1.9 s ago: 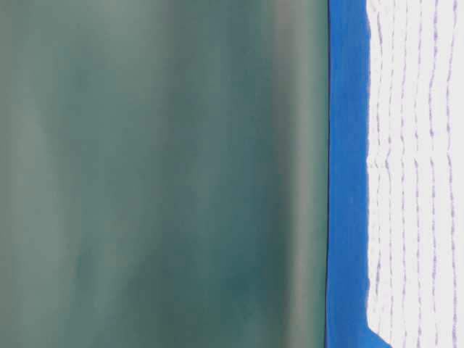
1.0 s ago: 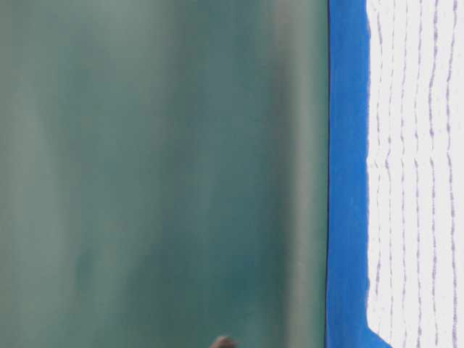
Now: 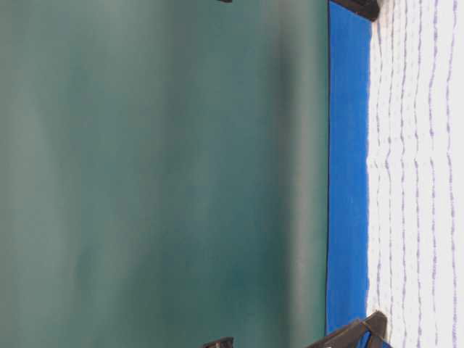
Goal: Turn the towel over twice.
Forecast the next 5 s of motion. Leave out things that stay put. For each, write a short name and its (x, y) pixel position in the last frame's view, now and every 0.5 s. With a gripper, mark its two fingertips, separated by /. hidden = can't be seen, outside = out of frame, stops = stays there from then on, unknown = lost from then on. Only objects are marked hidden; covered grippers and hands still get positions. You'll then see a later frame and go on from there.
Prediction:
blue-striped white towel: (426, 167) (425, 167) (403, 168) (330, 166) (276, 166) (260, 167) (288, 170) (367, 171) (419, 168) (429, 167) (429, 167)
left gripper: (378, 314)/(384, 318) (369, 310)/(376, 314) (301, 295)/(307, 298) (217, 282)/(223, 285) (156, 282)/(163, 284) (143, 311)/(151, 314) outside outside outside outside outside
right gripper: (373, 20)/(378, 12) (370, 20)/(376, 13) (318, 24)/(323, 19) (226, 44)/(231, 39) (159, 50)/(165, 46) (136, 24)/(142, 20) outside outside outside outside outside

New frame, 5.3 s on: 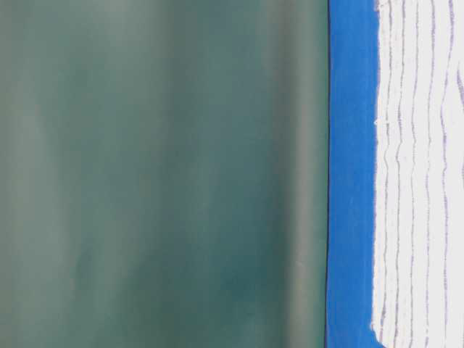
blue-striped white towel: (429, 167) (429, 167) (429, 167) (429, 167) (429, 167) (429, 167) (428, 167) (396, 167) (346, 166) (293, 164) (248, 154)
left gripper: outside outside outside (325, 341)/(332, 345) (374, 332)/(381, 337) (378, 333)/(385, 340) (368, 331)/(374, 337) (293, 309)/(299, 314) (231, 299)/(237, 303) (174, 292)/(180, 295) (139, 312)/(145, 314)
right gripper: outside outside outside (317, 6)/(323, 2) (379, 14)/(384, 7) (379, 17)/(385, 10) (377, 15)/(383, 9) (315, 24)/(320, 19) (249, 31)/(254, 26) (185, 36)/(190, 31) (127, 10)/(133, 6)

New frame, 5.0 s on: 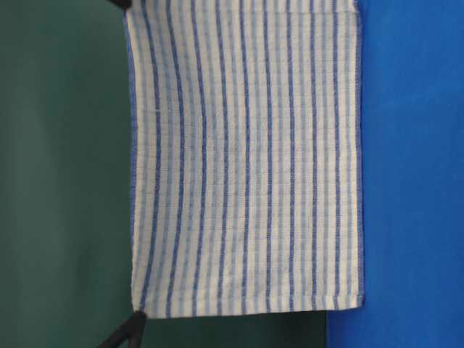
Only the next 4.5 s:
blue-striped white towel: (246, 154) (304, 158) (380, 164) (401, 165) (421, 166) (428, 167) stops

